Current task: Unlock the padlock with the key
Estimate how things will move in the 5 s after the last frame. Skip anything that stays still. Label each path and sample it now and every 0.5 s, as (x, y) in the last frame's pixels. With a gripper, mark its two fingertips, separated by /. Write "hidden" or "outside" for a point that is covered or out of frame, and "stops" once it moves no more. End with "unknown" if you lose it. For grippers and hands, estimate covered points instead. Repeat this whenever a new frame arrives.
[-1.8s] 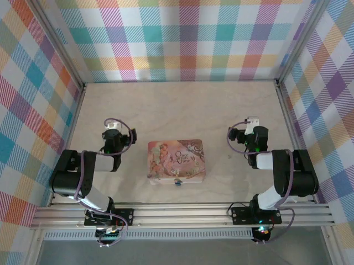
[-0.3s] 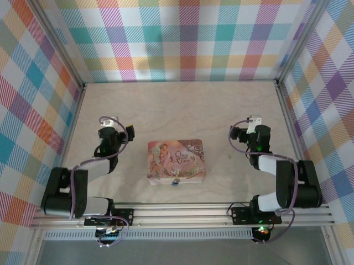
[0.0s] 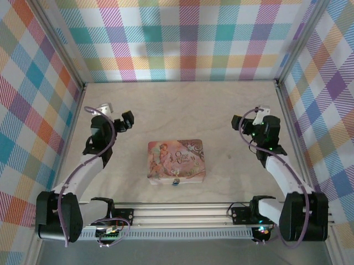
pink illustrated box: (176, 162) (176, 162) (176, 162) (176, 158) (175, 152) (173, 137) (173, 134) stops
small blue padlock: (176, 182) (178, 182) (176, 182) (176, 178) (174, 171) (170, 154) (171, 150) stops
robot's left gripper: (109, 117)/(128, 112) (131, 139)/(145, 129) (140, 155)/(155, 145) (150, 157)/(165, 148) (152, 143)/(168, 135) (151, 126)/(167, 118) (149, 120)/(165, 112) (137, 122)/(154, 115) (137, 135)/(153, 127) stops
robot's right gripper: (236, 116)/(254, 118) (217, 133)/(230, 137) (196, 155)/(209, 158) (190, 164)/(204, 167) (187, 157)/(201, 161) (182, 141)/(197, 145) (191, 137)/(207, 141) (221, 141)/(234, 145) (224, 150)/(234, 153) (226, 155)/(232, 157) (229, 155)/(230, 155)

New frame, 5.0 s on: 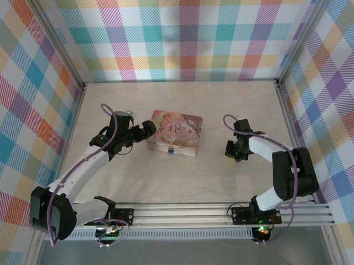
small silver key: (229, 156) (225, 152) (222, 146) (216, 134) (208, 123) (199, 117) (194, 120) (194, 121) (194, 123) stops
robot's left gripper: (137, 136)/(153, 128) (137, 137)/(153, 129) (147, 134)/(161, 124) (165, 121)/(173, 109) (177, 120)/(180, 105) (188, 122)/(188, 107) (197, 123)/(197, 107) (198, 122)/(198, 106) (198, 121)/(198, 106) (197, 122)/(197, 109) (196, 120)/(196, 110)
robot's right gripper: (229, 155)/(230, 155) (228, 153)/(228, 153) (223, 143)/(223, 143) (216, 132)/(216, 132) (211, 118)/(211, 119) (200, 116)/(200, 117) (195, 118)/(195, 119) (195, 120)/(195, 120) (196, 121)/(196, 121) (197, 122)/(197, 122) (199, 124)/(199, 124)

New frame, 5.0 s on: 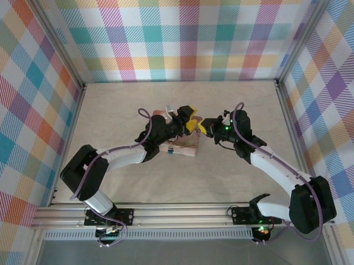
small silver key: (196, 124) (196, 125) (195, 123) (194, 122) (196, 120) (196, 120) (196, 121) (196, 122) (195, 128) (190, 133) (181, 130)
robot's left gripper: (196, 120)/(196, 110) (195, 120)/(196, 117) (194, 120)/(194, 120) (192, 113)/(192, 113) (197, 113)/(197, 113) (197, 114)/(197, 114) (197, 114)/(197, 114) (197, 114)/(197, 114) (171, 120)/(184, 118) (146, 140)/(165, 139) (143, 149)/(162, 148)
robot's right gripper: (199, 124)/(199, 124) (199, 124)/(199, 124) (199, 123)/(199, 124) (205, 122)/(209, 126) (201, 123)/(203, 123) (198, 122)/(199, 122) (197, 123)/(197, 122) (198, 123)/(198, 123) (200, 129)/(200, 129) (192, 134)/(193, 134) (183, 131)/(183, 131)

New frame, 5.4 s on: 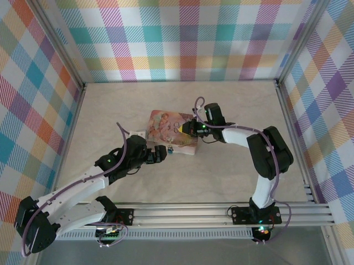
robot's left gripper: (144, 151)/(163, 149) (148, 151)/(166, 150) (158, 152)/(175, 152) (162, 150)/(177, 152) (164, 149)/(176, 152) (165, 150)/(176, 152) (167, 151)/(175, 152) (168, 150)/(174, 151) (169, 150)/(173, 150) stops

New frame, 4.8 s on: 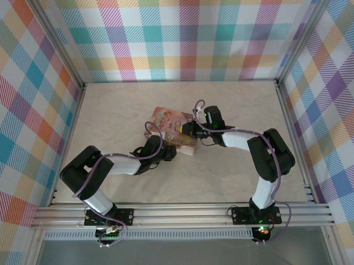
small silver key: (178, 130) (182, 134) (186, 137) (188, 142) (184, 147) (180, 150) stops
robot's right gripper: (180, 131)/(180, 131) (180, 131)/(180, 131) (185, 130)/(186, 130) (192, 149)/(192, 149) (186, 155)/(186, 155) (184, 153)/(184, 153) stops

